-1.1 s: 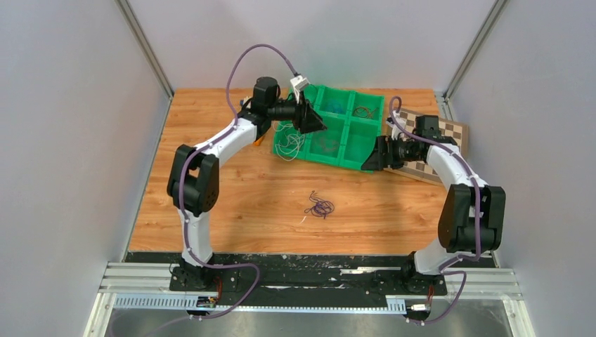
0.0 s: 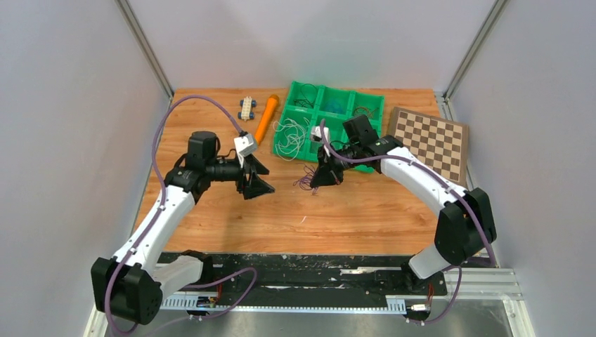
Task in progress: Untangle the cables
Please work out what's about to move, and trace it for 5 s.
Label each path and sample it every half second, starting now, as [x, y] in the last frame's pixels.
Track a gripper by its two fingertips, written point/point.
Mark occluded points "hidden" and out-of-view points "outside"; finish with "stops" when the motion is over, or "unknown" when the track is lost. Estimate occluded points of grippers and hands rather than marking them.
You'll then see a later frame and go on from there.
purple cable bundle: [306, 180] [302, 181] [302, 181] [292, 186] [290, 193] [296, 199] [292, 209] [264, 208] [270, 188] [303, 156] [353, 118]
thin dark cable: [306, 178] [303, 179] [303, 179] [292, 183] [291, 190] [302, 191] [317, 180] [375, 133] [366, 150] [361, 160] [360, 162]
robot's left gripper: [270, 173]/[275, 189] [292, 180]/[294, 196] [299, 186]/[299, 186] [281, 194]/[281, 194] [286, 202]/[286, 202] [291, 203]/[291, 203] [284, 209]/[284, 209] [255, 214]/[255, 214] [261, 191]/[261, 191] [298, 155]/[298, 155] [349, 118]/[349, 118]
robot's right gripper: [310, 186]/[310, 185] [305, 185]/[305, 184] [305, 183]/[305, 182] [327, 156]/[327, 155] [299, 181]/[302, 173] [291, 183]/[293, 177] [311, 157]/[311, 156] [380, 101]/[381, 100] [365, 127]/[366, 127] [359, 124]/[378, 113] [381, 139]/[403, 131]

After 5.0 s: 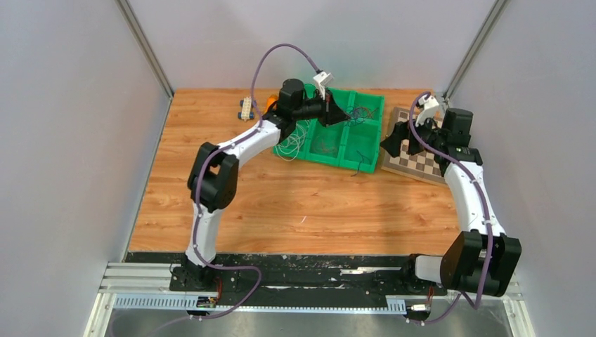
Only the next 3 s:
purple cable bundle: [357, 115] [355, 149] stops
robot's left gripper: [351, 118]/[351, 118] [339, 122]/[349, 128] [306, 108]/[317, 118] [301, 113]/[313, 122] [295, 117]/[307, 125] [287, 121]/[300, 129] [280, 128]/[294, 137]
robot's right gripper: [381, 143]/[402, 135] [369, 168]/[384, 164] [357, 163]/[368, 161] [358, 157]/[359, 157] [357, 140]/[357, 140] [360, 142]/[361, 141] [357, 138]/[365, 135]

